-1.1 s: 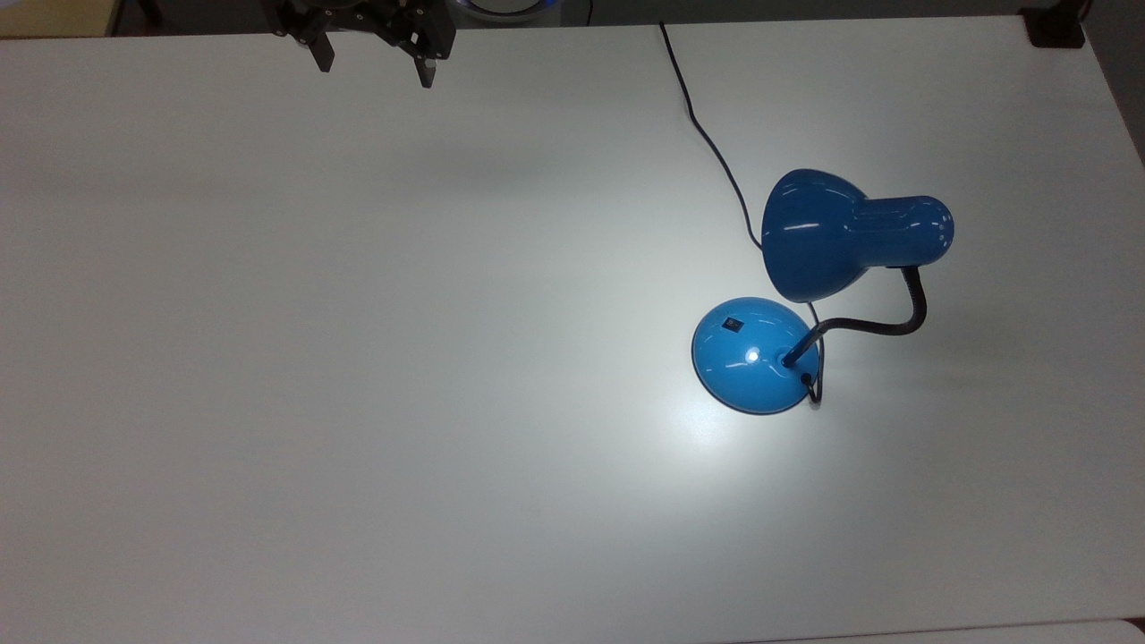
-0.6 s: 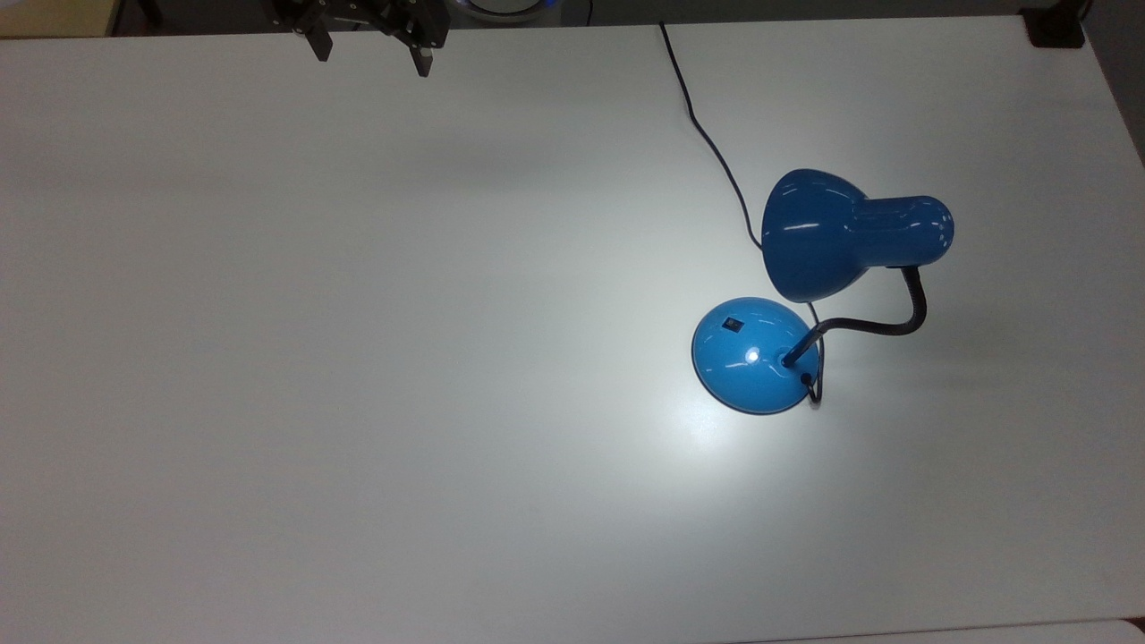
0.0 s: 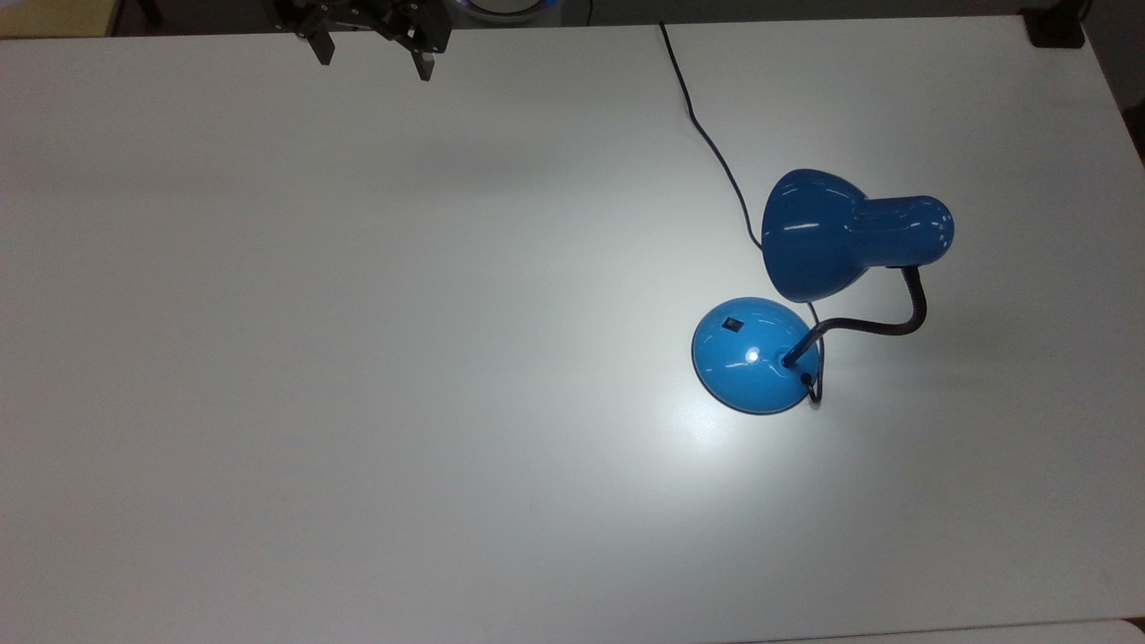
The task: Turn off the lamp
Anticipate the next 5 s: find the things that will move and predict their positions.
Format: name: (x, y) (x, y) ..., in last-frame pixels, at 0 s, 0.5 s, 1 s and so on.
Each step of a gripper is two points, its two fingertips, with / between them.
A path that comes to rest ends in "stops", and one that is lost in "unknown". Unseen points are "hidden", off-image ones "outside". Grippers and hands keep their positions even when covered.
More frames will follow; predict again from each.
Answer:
gripper: (334, 57)/(424, 73) (355, 77)/(430, 89) (473, 131)/(475, 130) (590, 226)/(590, 226) (683, 280)/(683, 279) (703, 313)/(704, 313) (711, 320)/(712, 320) (718, 320)/(719, 320) (728, 317)/(729, 316) (725, 316)/(726, 316) (711, 306)/(711, 305)

